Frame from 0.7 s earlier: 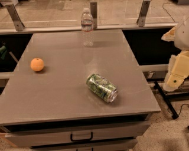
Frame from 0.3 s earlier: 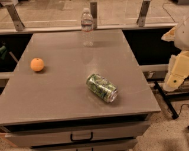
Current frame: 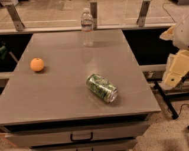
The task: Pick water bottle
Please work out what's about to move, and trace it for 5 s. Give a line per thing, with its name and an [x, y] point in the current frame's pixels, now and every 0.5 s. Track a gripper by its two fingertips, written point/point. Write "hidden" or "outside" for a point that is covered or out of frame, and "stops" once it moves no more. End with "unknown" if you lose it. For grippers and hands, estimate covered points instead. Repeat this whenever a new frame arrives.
robot gripper: [164, 87]/[161, 37] [139, 72]/[139, 30] [116, 55]/[123, 17] [117, 55]/[124, 17] [110, 51]/[122, 17] [99, 45]/[116, 16] [88, 35]/[108, 13] [81, 32]/[99, 13] [74, 29]/[90, 14] [75, 28]/[83, 20] [76, 25]/[79, 22]

